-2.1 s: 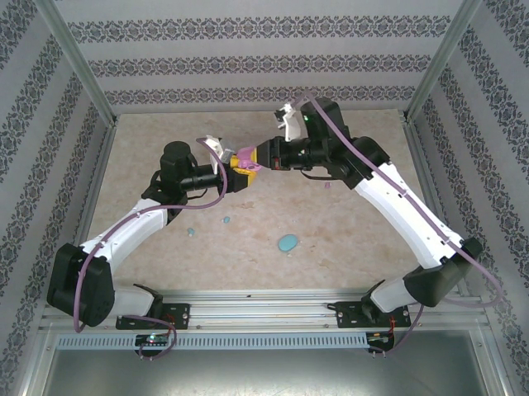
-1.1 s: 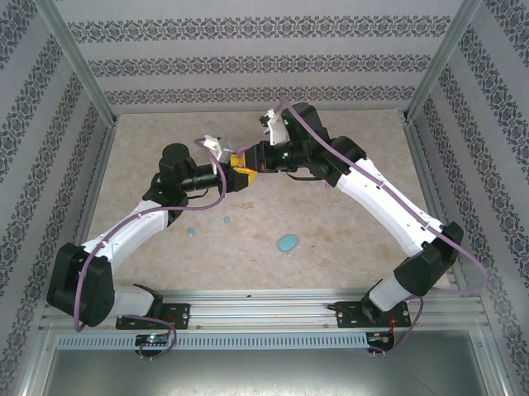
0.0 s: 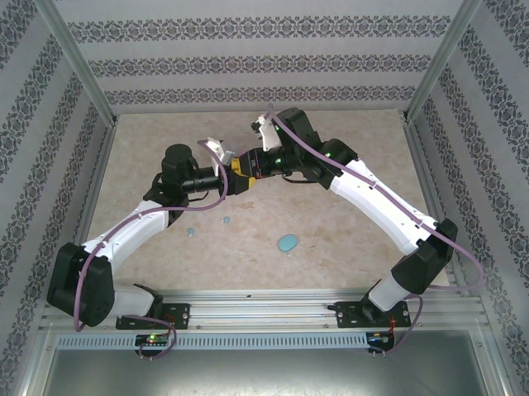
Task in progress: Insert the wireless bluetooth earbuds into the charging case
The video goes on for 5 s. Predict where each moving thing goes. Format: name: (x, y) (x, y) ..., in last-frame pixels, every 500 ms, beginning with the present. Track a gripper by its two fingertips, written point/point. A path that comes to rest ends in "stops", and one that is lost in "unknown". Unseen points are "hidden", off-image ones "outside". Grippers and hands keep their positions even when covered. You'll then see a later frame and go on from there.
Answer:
pink earbud: hidden hidden hidden hidden (327, 185) (327, 185) (327, 185) (327, 188) (327, 198) (325, 208) (323, 215)
robot's right gripper: (241, 166)/(245, 165) (240, 166)/(246, 165) (242, 165)/(249, 164) (247, 160)/(256, 159) (310, 147)/(318, 151) (327, 169)/(333, 172) (325, 168)/(328, 169) (328, 181)/(331, 183) (327, 193)/(331, 195) (322, 204)/(327, 206) (324, 203)/(329, 206)

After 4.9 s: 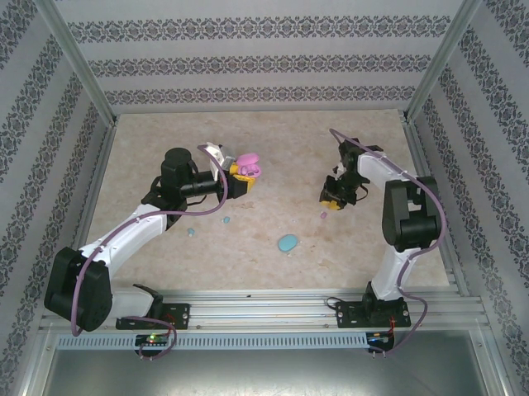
pink earbud: (323, 215) (323, 215) hidden (317, 205) (317, 205) (317, 205) (317, 205) (317, 205) (317, 205) hidden hidden
robot's right gripper: (323, 205)/(328, 207) (330, 213)/(333, 214) (319, 223)/(321, 224) (312, 197)/(314, 198) (315, 193)/(319, 193) (314, 199)/(320, 196) (315, 203)/(321, 200) (315, 205)/(320, 202) (316, 207)/(318, 206) (314, 188)/(316, 188) (283, 173)/(284, 173)

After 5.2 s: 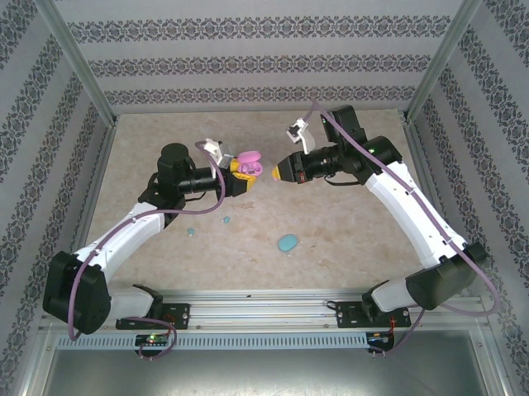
robot's left gripper: (252, 168)/(255, 178) (254, 172)/(257, 181) (254, 172)/(257, 181) (256, 173)/(258, 182) (256, 173)/(258, 182) (256, 175)/(259, 183) (256, 175)/(259, 183) (256, 174)/(259, 182) (256, 172)/(259, 181) (258, 167)/(261, 174) (257, 161)/(261, 167)
robot's right gripper: (275, 174)/(275, 174) (261, 167)/(262, 167) (259, 170)/(260, 170) (260, 170)/(260, 170) (262, 169)/(263, 169) (260, 172)/(263, 171) (261, 170)/(266, 169) (264, 156)/(269, 156) (256, 148)/(265, 150) (255, 158)/(264, 160) (250, 152)/(258, 158)

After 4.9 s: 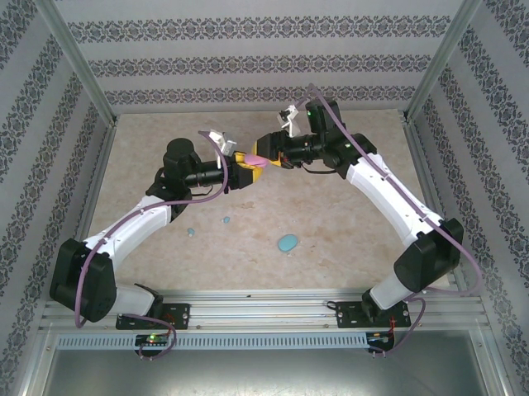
pink charging case: (255, 161) (254, 156) (253, 153) (262, 153) (256, 165) (254, 175) (254, 181) (253, 187) (260, 188) (272, 185) (282, 182)
robot's left gripper: (258, 162)/(261, 169) (256, 158)/(260, 165) (254, 152)/(262, 167) (222, 143)/(242, 165) (201, 159)/(223, 166) (201, 185)/(223, 187) (214, 196)/(235, 204) stops
robot's right gripper: (252, 154)/(260, 158) (251, 150)/(255, 155) (250, 145)/(253, 150) (261, 145)/(264, 150) (252, 158)/(256, 161) (257, 165)/(264, 170) (277, 163)/(285, 169) (251, 183)/(264, 185) (253, 188)/(263, 189) (267, 184)/(280, 186) (278, 182)/(291, 186)

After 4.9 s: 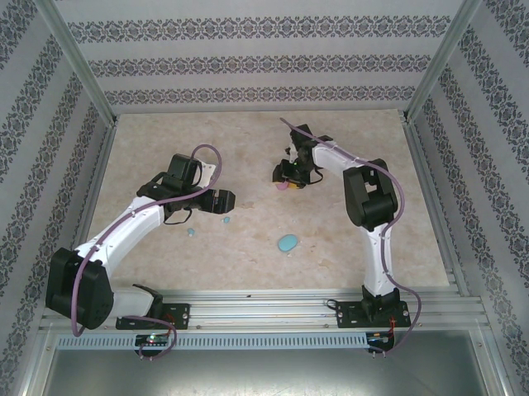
blue charging case: (288, 243) (288, 243) (288, 243) (288, 243) (290, 242) (283, 231) (281, 220) (282, 208) (280, 202) (274, 186) (268, 175)
robot's left gripper: (211, 197)/(232, 201) (234, 200)/(252, 213) (267, 225)/(282, 243) (277, 240)/(290, 260) (283, 240)/(292, 255) (277, 240)/(282, 247) (272, 209)/(277, 216) (276, 208)/(280, 215) (276, 203)/(280, 210) (248, 166)/(260, 184) (258, 169)/(265, 186)
robot's right gripper: (276, 182)/(288, 186) (285, 174)/(298, 179) (300, 200)/(313, 206) (310, 200)/(322, 207) (312, 197)/(324, 204) (311, 195)/(322, 203) (289, 202)/(300, 210) (281, 203)/(290, 210) (279, 200)/(283, 203) (277, 182)/(280, 186) (272, 170)/(273, 175)

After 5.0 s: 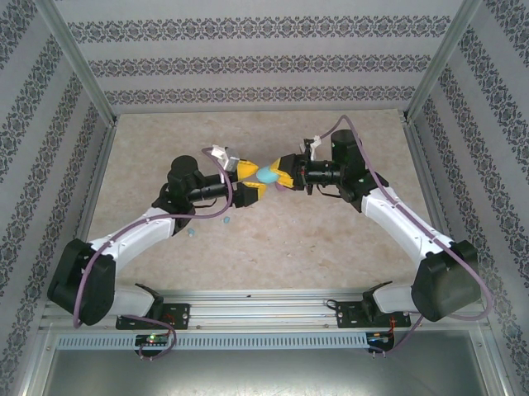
blue charging case: (268, 175) (267, 171) (266, 169) (267, 166) (265, 167) (261, 169) (258, 172) (254, 172) (252, 171) stops
robot's left gripper: (258, 169)/(265, 185) (263, 167)/(267, 178) (264, 166)/(268, 177) (266, 166)/(268, 174) (260, 166)/(262, 173) (257, 174)/(257, 182) (256, 176)/(256, 184) (255, 176)/(255, 184) (252, 172)/(252, 181) stops
robot's right gripper: (272, 170)/(273, 175) (270, 168)/(272, 173) (269, 166)/(270, 171) (268, 160)/(271, 172) (281, 151)/(289, 150) (266, 179)/(272, 165) (260, 183)/(264, 170) (257, 180)/(259, 173) (254, 169)/(256, 165) (252, 162)/(256, 160) (249, 164)/(252, 163)

